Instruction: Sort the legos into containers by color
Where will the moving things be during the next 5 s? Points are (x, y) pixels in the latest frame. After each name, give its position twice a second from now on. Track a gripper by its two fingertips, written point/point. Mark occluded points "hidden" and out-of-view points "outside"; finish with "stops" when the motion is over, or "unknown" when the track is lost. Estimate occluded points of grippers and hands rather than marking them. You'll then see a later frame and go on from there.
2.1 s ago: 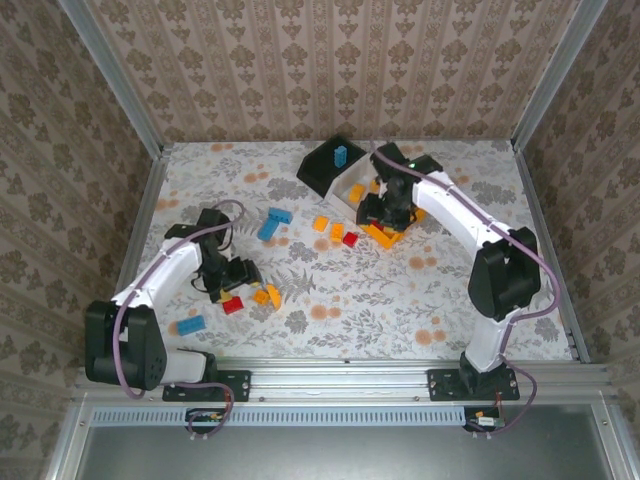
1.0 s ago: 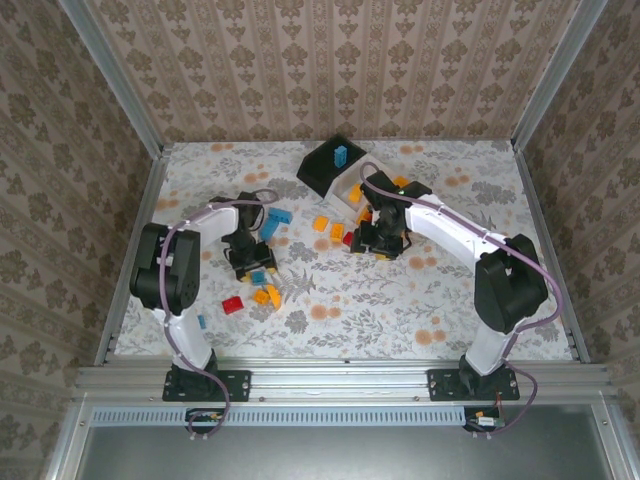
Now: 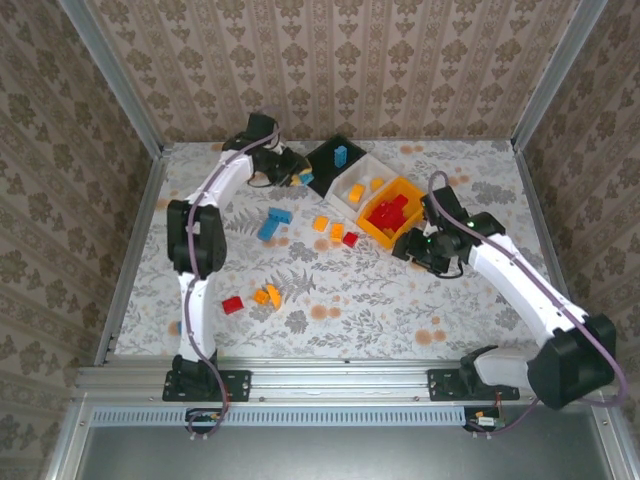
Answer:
small blue brick: (306, 178) (318, 174) (331, 171) (336, 169) (336, 169) hidden hidden (335, 167) stops
robot's left gripper: (303, 178)/(308, 173) (323, 162)/(329, 149) (311, 168)/(322, 152) (256, 226)/(278, 217) (237, 260)/(260, 251) (228, 260)/(252, 249) (225, 263)/(248, 252) (224, 265)/(247, 253) (227, 266)/(250, 254) stops
robot's right gripper: (398, 255)/(416, 263) (412, 253)/(432, 264) (406, 256)/(427, 265) (375, 241)/(396, 245) (345, 242)/(367, 244) (345, 241)/(366, 244) (348, 235)/(367, 239) (346, 232)/(364, 236) (352, 238)/(366, 242) (350, 240)/(368, 244) (348, 247)/(364, 251)

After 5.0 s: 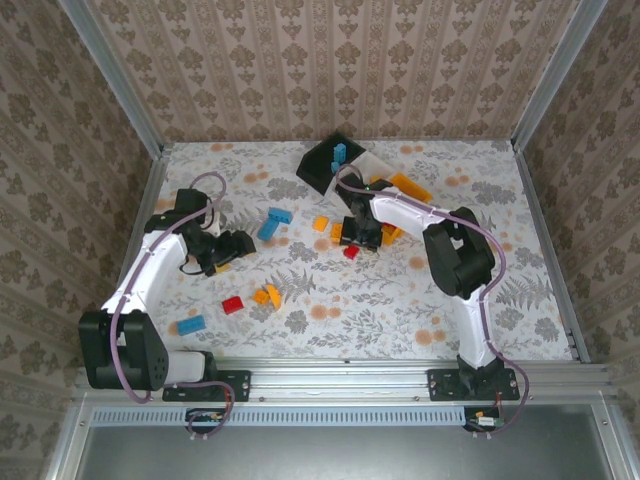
small red square brick: (351, 251) (356, 263) (360, 269) (377, 231) (391, 206) hidden hidden hidden hidden hidden (393, 209)
red rectangular brick: (232, 305) (232, 305) (232, 305) (232, 305) (232, 305) (232, 305) (232, 305) (232, 305) (231, 305) (243, 287) (271, 239)
robot's left gripper: (229, 265)/(251, 253) (230, 268)/(252, 256) (230, 268)/(252, 255) (231, 265)/(253, 253) (235, 265)/(258, 253) (234, 267)/(257, 255) (221, 285)/(246, 272) (221, 310)/(247, 298) (224, 312)/(245, 301) (226, 312)/(240, 304) (249, 252)/(262, 245)
robot's right gripper: (348, 247)/(364, 250) (348, 262)/(368, 264) (353, 272)/(366, 273) (355, 243)/(365, 244) (389, 198)/(398, 200) (388, 205)/(402, 207) (380, 190)/(400, 194) (366, 214)/(385, 218) (368, 215)/(388, 219) (370, 216)/(389, 221) (384, 218)/(403, 225)

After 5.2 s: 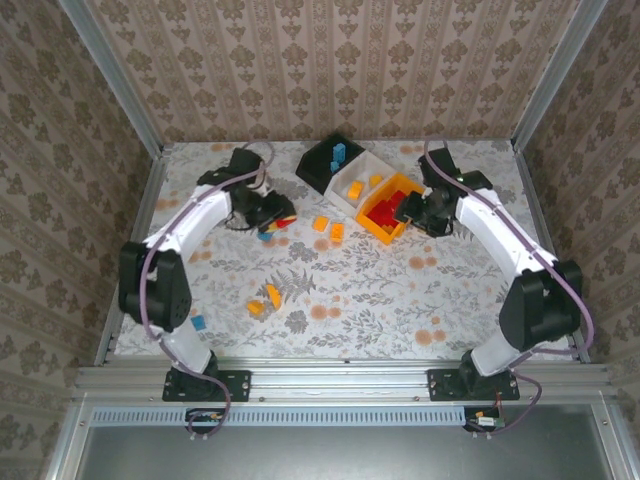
red rectangular brick: (283, 220) (325, 208) (367, 196) (394, 191) (396, 194) (395, 194) hidden hidden (395, 194) hidden (395, 194)
orange rectangular brick: (337, 232) (337, 232) (337, 232) (337, 232) (337, 232) (337, 232) (337, 232) (338, 232) (340, 233) (340, 213) (371, 169)
robot's left gripper: (281, 226)/(293, 218) (360, 194)/(370, 186) (387, 193)/(397, 184) (390, 195)/(403, 181) (389, 195)/(403, 180) (328, 181)/(347, 169) (229, 238)/(252, 227) (224, 253)/(247, 242) (219, 258)/(241, 245) (223, 255)/(245, 242) (238, 258)/(260, 247)
robot's right gripper: (399, 220)/(417, 229) (417, 236)/(434, 247) (426, 245)/(442, 257) (431, 249)/(447, 262) (431, 249)/(447, 262) (396, 235)/(413, 246) (336, 231)/(357, 235) (331, 231)/(350, 232) (334, 239)/(347, 239) (333, 220)/(343, 221) (362, 169)/(370, 173)

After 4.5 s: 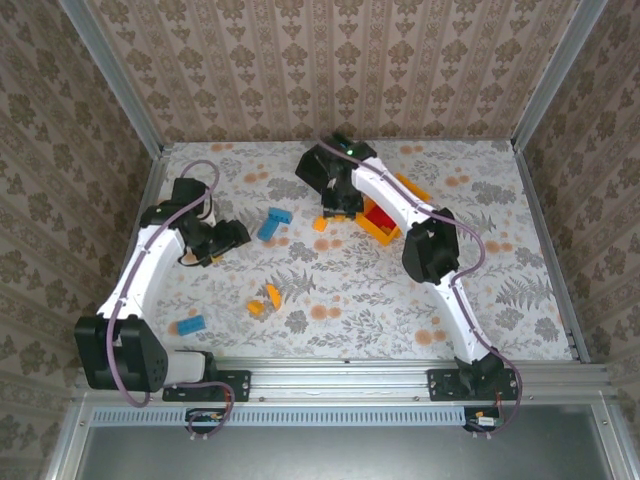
orange rectangular brick: (340, 213) (371, 169) (371, 167) (368, 170) (364, 174) hidden (364, 175) (364, 175) (364, 175) (364, 175) hidden
orange square brick: (320, 223) (320, 223) (320, 223) (320, 223) (320, 223) (320, 223) (320, 223) (321, 224) (323, 225) (328, 212) (346, 184)
robot's left gripper: (223, 255)/(245, 242) (238, 258)/(261, 247) (239, 258)/(262, 247) (238, 260)/(261, 249) (238, 260)/(261, 249) (240, 260)/(263, 249) (241, 258)/(264, 247) (231, 259)/(255, 247) (229, 261)/(252, 249) (233, 259)/(255, 247) (244, 257)/(265, 245)
robot's right gripper: (333, 219)/(342, 219) (362, 169)/(370, 173) (363, 160)/(371, 165) (359, 168)/(368, 175) (357, 168)/(369, 177) (334, 170)/(352, 178) (304, 217)/(329, 222) (313, 220)/(332, 224) (319, 221)/(332, 225) (325, 223)/(333, 224) (349, 167)/(357, 171)

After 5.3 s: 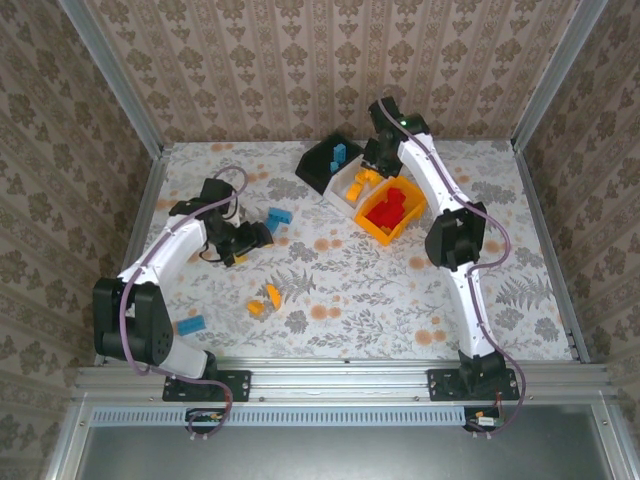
long curved orange brick: (274, 296) (274, 296) (274, 296) (274, 296) (274, 296) (274, 296) (273, 297) (273, 297) (285, 256) (315, 205) (349, 179)
robot's left gripper: (247, 258)/(269, 246) (247, 257)/(269, 245) (247, 259)/(268, 247) (248, 263)/(270, 251) (264, 282)/(286, 273) (265, 292)/(288, 284) (266, 299)/(285, 294) (272, 298)/(280, 296) (279, 271)/(286, 269) (318, 194)/(323, 191) (360, 178)/(365, 173)
robot's right gripper: (368, 168)/(376, 172) (363, 177)/(372, 181) (359, 175)/(373, 182) (351, 162)/(365, 169) (348, 199)/(363, 204) (353, 217)/(367, 223) (352, 217)/(365, 223) (356, 213)/(368, 218) (376, 222)/(390, 229) (387, 255)/(401, 263) (391, 259)/(405, 267)

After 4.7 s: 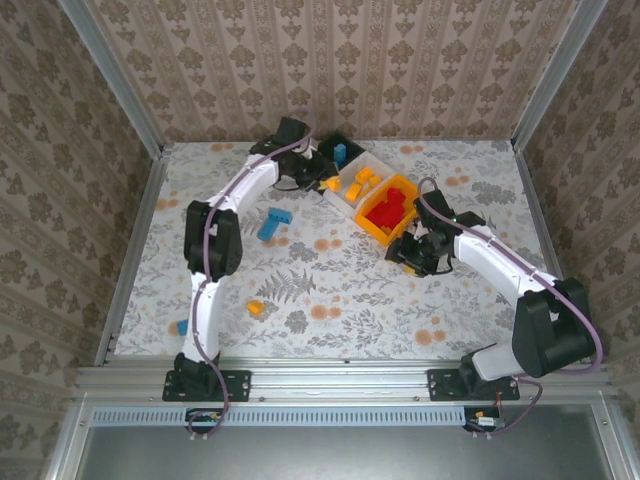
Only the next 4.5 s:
long curved orange brick: (332, 183) (361, 176) (363, 183) stops
robot's left gripper: (333, 182)/(337, 179) (363, 175)/(367, 170) (361, 178)/(367, 170) (361, 178)/(368, 167) (341, 176)/(351, 167) (283, 188)/(297, 180) (243, 256)/(265, 250) (240, 321)/(264, 308) (251, 318)/(270, 306) (251, 316)/(264, 308)
robot's right gripper: (390, 261)/(403, 268) (392, 259)/(406, 267) (396, 261)/(411, 270) (396, 261)/(411, 270) (393, 260)/(408, 269) (368, 258)/(384, 265) (352, 261)/(369, 267) stops

